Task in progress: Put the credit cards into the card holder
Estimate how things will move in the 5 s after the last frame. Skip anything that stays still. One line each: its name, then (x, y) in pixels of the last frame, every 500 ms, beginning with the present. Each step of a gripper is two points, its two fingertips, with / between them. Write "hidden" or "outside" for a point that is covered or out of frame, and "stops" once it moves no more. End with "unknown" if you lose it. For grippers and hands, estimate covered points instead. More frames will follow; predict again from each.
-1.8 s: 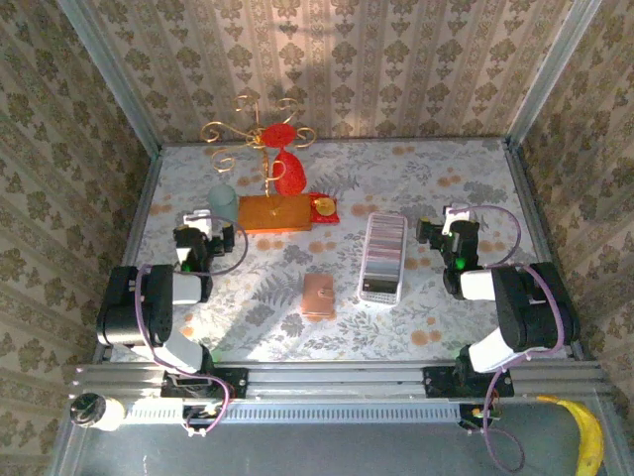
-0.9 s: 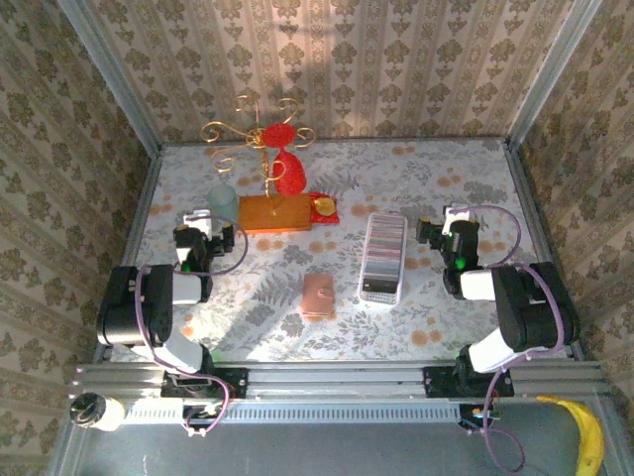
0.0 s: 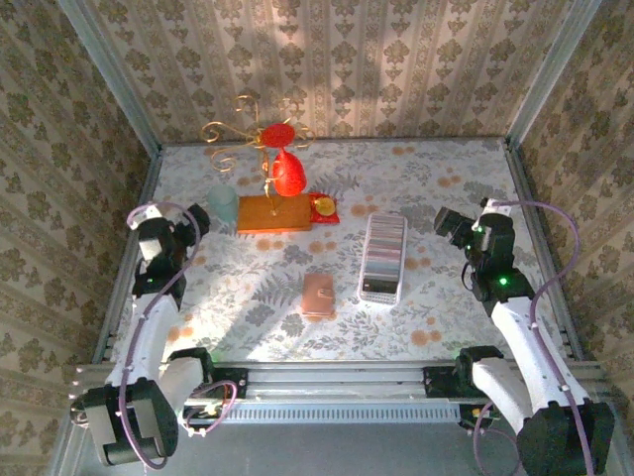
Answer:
pink leather card holder: (318, 296) (318, 296) (318, 296) (318, 296) (319, 296) (318, 292) (307, 275) (302, 269) stops
robot's left gripper: (166, 229)/(194, 208) (230, 260)/(256, 248) (285, 293)/(305, 290) (290, 299)/(306, 295) (297, 305)/(312, 302) (311, 303)/(313, 302) (294, 283)/(295, 283) (288, 277)/(289, 277) (290, 275)/(291, 276) stops
robot's right gripper: (447, 211)/(482, 224) (385, 239)/(403, 241) (334, 272)/(335, 271) (330, 282)/(330, 282) (333, 286)/(334, 286) (333, 286)/(333, 286) (317, 261)/(325, 261) (295, 264)/(307, 264) (296, 265)/(308, 266) (303, 265)/(308, 265) (311, 265)/(318, 266)

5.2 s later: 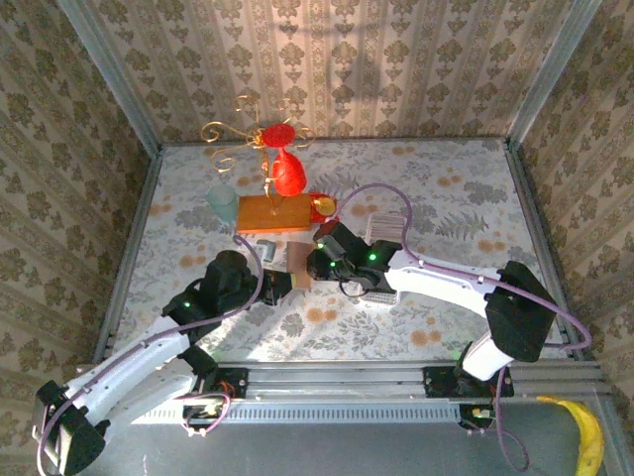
pink leather card holder: (300, 265) (302, 277) (304, 289) (300, 286) (300, 284) (305, 286) (309, 289) (305, 299) stops
robot's left gripper: (293, 276)/(294, 276) (293, 285)/(294, 285) (288, 301)/(303, 298) (267, 296)/(292, 290) (262, 284)/(283, 279) (278, 277)/(284, 275) (289, 285)/(289, 285) (280, 291)/(280, 291) (282, 297)/(282, 297) stops
robot's right gripper: (312, 266)/(319, 267) (320, 277)/(321, 277) (321, 289)/(322, 289) (317, 292)/(318, 292) (319, 292)/(319, 292) (332, 288)/(333, 288) (342, 288)/(343, 288) (332, 283)/(347, 281) (315, 302)/(329, 300) (312, 309)/(327, 307) (312, 308)/(328, 306)

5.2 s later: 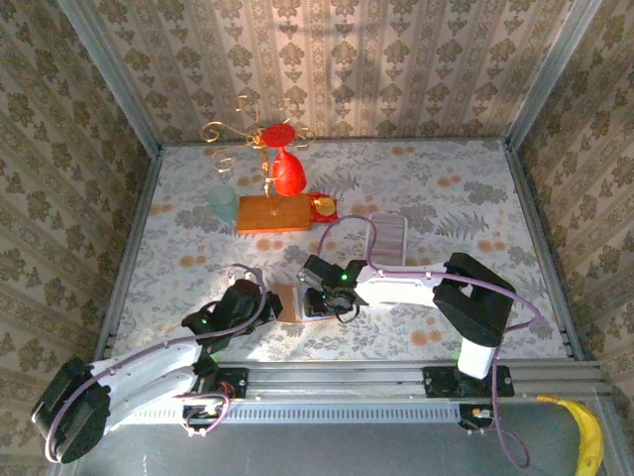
robot's left gripper: (280, 300)/(280, 300) (279, 302)/(280, 302) (280, 303)/(281, 303) (280, 304)/(280, 304) (279, 304)/(280, 304) (281, 305)/(282, 305) (286, 304)/(286, 304) (269, 309)/(281, 305) (250, 302)/(261, 296) (214, 299)/(225, 292) (199, 287)/(213, 278)
robot's right gripper: (312, 309)/(328, 308) (312, 308)/(328, 307) (310, 309)/(327, 307) (303, 309)/(320, 308) (311, 312)/(328, 310) (303, 311)/(320, 310) (292, 308)/(309, 309) (287, 307)/(303, 308) (279, 306)/(294, 309) (269, 302)/(283, 306) (245, 290)/(259, 293)

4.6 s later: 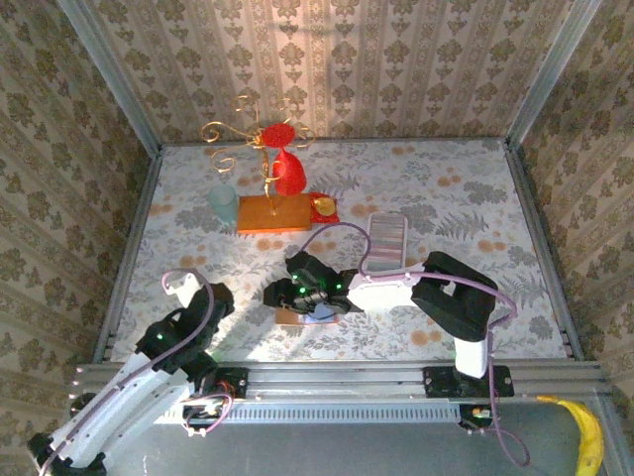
robot's left gripper: (209, 296)/(220, 288) (202, 288)/(216, 279) (246, 296)/(257, 291) (261, 295)/(268, 292) (267, 299)/(272, 297) (269, 300)/(273, 298) (268, 300)/(272, 298) (261, 298)/(264, 297) (266, 298)/(267, 298) (276, 285)/(277, 285) (292, 287)/(292, 287)
robot's right gripper: (266, 301)/(280, 305) (248, 287)/(262, 290) (307, 295)/(326, 297) (313, 303)/(331, 305) (309, 302)/(327, 304) (307, 301)/(326, 303) (297, 299)/(316, 300) (280, 299)/(298, 303) (284, 302)/(296, 305) (325, 276)/(331, 275) (380, 293)/(386, 264)

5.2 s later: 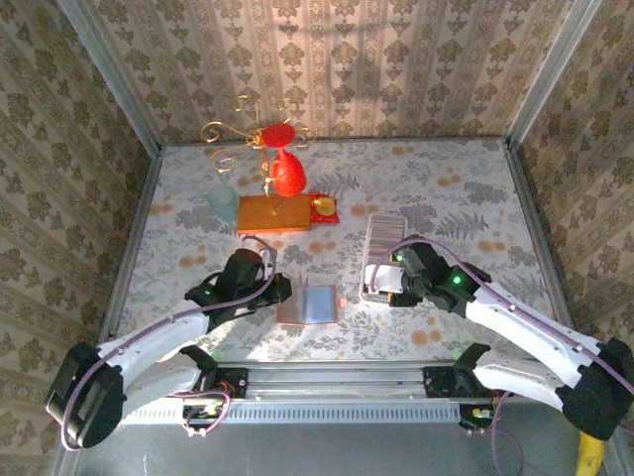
black credit card: (379, 286) hidden hidden hidden hidden hidden hidden (364, 271) (341, 292) (319, 301) (310, 299)
robot's left gripper: (291, 286)/(292, 286) (288, 289)/(289, 289) (288, 290)/(288, 290) (287, 290)/(288, 290) (287, 292)/(288, 292) (288, 293)/(288, 293) (288, 295)/(288, 295) (285, 302)/(285, 302) (282, 308)/(283, 308) stops
robot's right gripper: (391, 291)/(393, 262) (385, 286)/(385, 256) (380, 287)/(379, 261) (380, 282)/(379, 269) (381, 279)/(381, 273) (383, 278)/(383, 277) (381, 279)/(381, 278) (368, 269)/(368, 268) (345, 289)/(345, 289) (322, 300)/(322, 300) (313, 297)/(314, 298)

